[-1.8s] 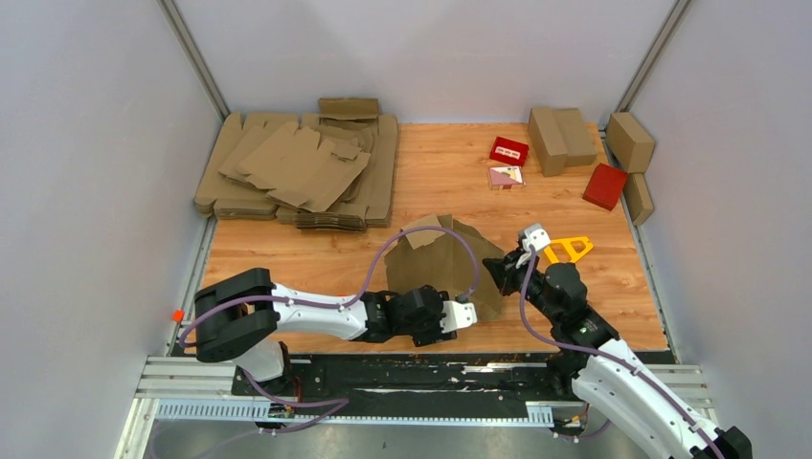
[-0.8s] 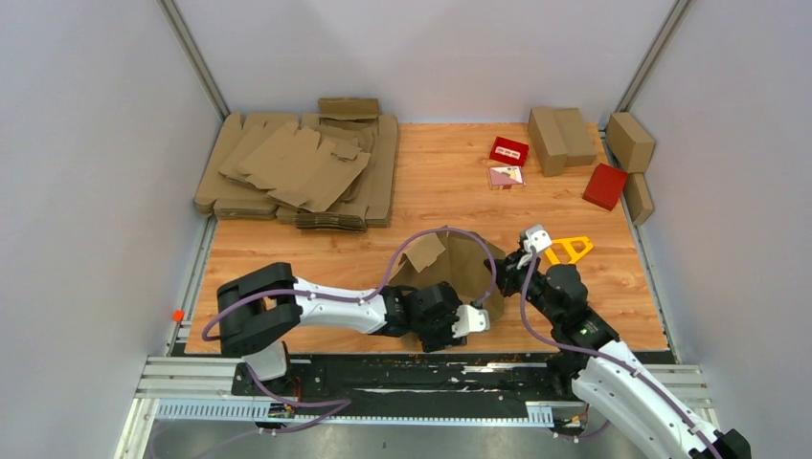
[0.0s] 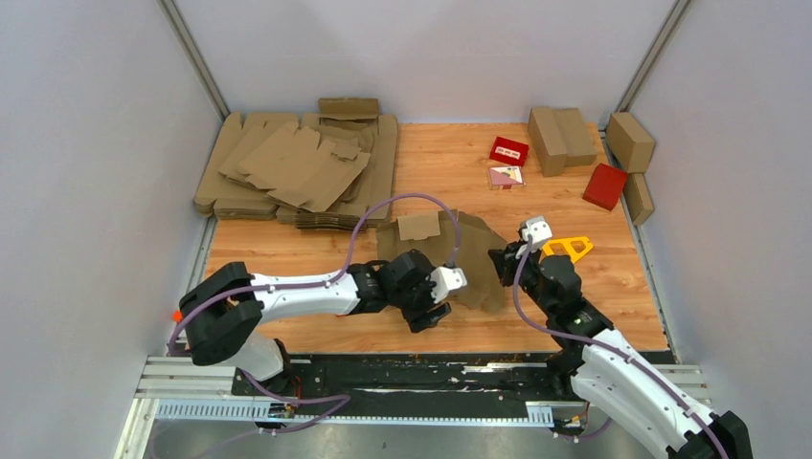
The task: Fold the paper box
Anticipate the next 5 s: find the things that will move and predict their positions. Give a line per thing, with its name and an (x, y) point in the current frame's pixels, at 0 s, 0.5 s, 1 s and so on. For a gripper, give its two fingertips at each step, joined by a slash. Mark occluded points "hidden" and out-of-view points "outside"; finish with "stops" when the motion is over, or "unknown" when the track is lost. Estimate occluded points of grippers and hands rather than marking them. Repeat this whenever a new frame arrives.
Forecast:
robot's left gripper: (428, 303)/(436, 325) (430, 288)/(430, 288) (423, 266)/(423, 266) (422, 263)/(422, 263) (427, 294)/(427, 294) (425, 307)/(425, 307) (428, 304)/(428, 304) (391, 259)/(409, 277) (364, 236)/(390, 248) (384, 252)/(398, 257) (398, 254)/(398, 254)

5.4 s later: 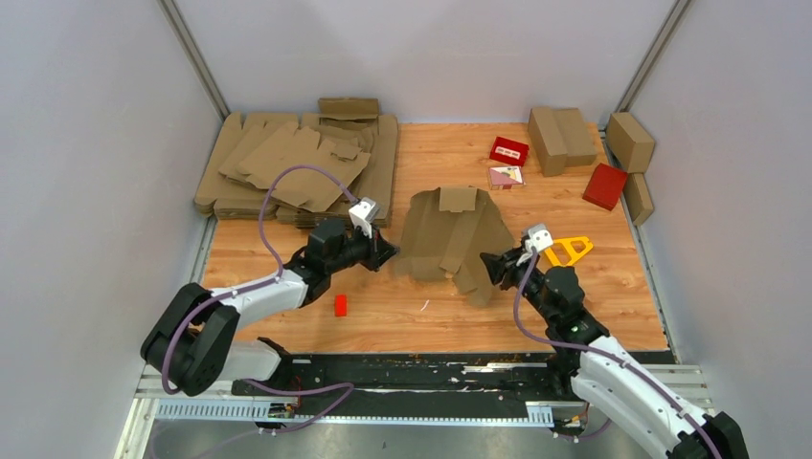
brown cardboard box blank: (453, 241) (448, 230) (448, 226) (452, 226) (457, 226) (430, 243) (424, 251) (421, 250) (417, 251) (422, 240) (422, 241)
robot's left gripper: (398, 249)/(398, 249) (398, 251)/(399, 251) (373, 244)/(393, 250) (371, 249)/(390, 251) (367, 239)/(385, 242) (355, 231)/(374, 235) (358, 227)/(372, 236) (372, 234)/(375, 237) (371, 246)/(382, 249) (349, 241)/(367, 243) (350, 239)/(376, 244)
robot's right gripper: (481, 254)/(490, 249) (480, 266)/(485, 265) (485, 254)/(486, 253) (485, 254)/(486, 254) (474, 260)/(475, 259) (466, 273)/(466, 272) (463, 279)/(464, 278) (461, 274)/(462, 273) (453, 276)/(454, 276) (459, 267)/(459, 266) (458, 268)/(458, 267)

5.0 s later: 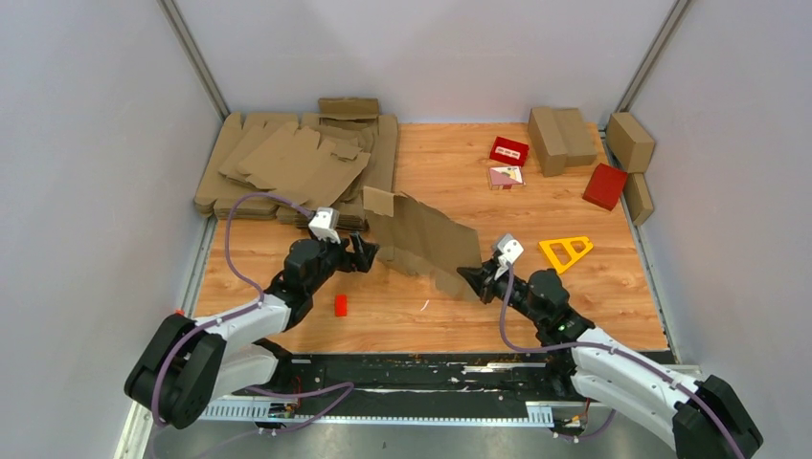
brown cardboard box blank: (422, 241) (419, 246) (416, 251) (415, 255) stops
robot's left gripper: (350, 240)/(376, 244) (355, 226)/(377, 231) (361, 222)/(376, 229) (369, 227)/(373, 230) (364, 234)/(376, 239) (361, 241)/(379, 246) (362, 246)/(377, 250) (359, 248)/(377, 253) (353, 251)/(369, 253) (373, 251)/(373, 251) (373, 247)/(373, 247)
robot's right gripper: (458, 268)/(458, 267) (457, 272)/(457, 271) (455, 277)/(455, 276) (454, 279)/(455, 278) (452, 283)/(453, 282) (453, 279)/(454, 278) (457, 276)/(458, 275) (457, 276)/(458, 275) (458, 276)/(459, 276) (454, 280)/(455, 279) (444, 284)/(444, 283)

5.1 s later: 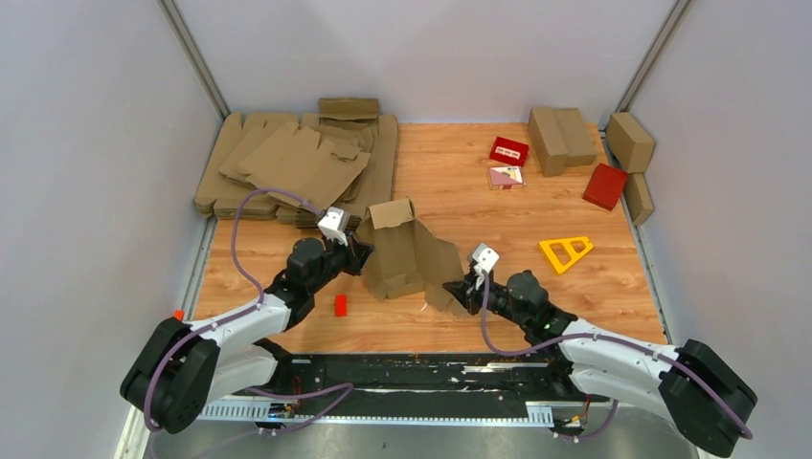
robot's left gripper: (373, 246)/(373, 246) (370, 238)/(370, 238) (374, 235)/(375, 235) (374, 252)/(388, 256) (371, 268)/(394, 273) (371, 274)/(395, 280) (375, 277)/(399, 283) (378, 275)/(404, 283) stops

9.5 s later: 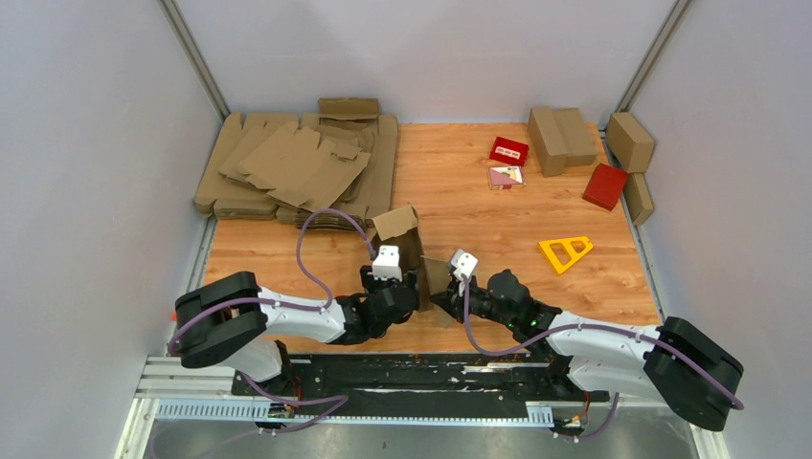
robot's left gripper: (388, 280)/(416, 283) (385, 281)/(412, 283) (382, 285)/(411, 287) (380, 289)/(404, 288) (396, 288)/(399, 288) (386, 286)/(408, 287) (373, 274)/(397, 273) (375, 273)/(392, 272) (368, 273)/(393, 273) (368, 271)/(398, 276) (344, 258)/(378, 266)
robot's right gripper: (429, 298)/(430, 297) (432, 297)/(433, 296) (432, 297)/(432, 296) (431, 297)/(431, 296) (431, 297)/(431, 296) (431, 297)/(432, 296) (431, 298)/(432, 297) (430, 299)/(430, 298) (431, 300)/(433, 297) (439, 294)/(441, 292) (449, 285)/(450, 284)

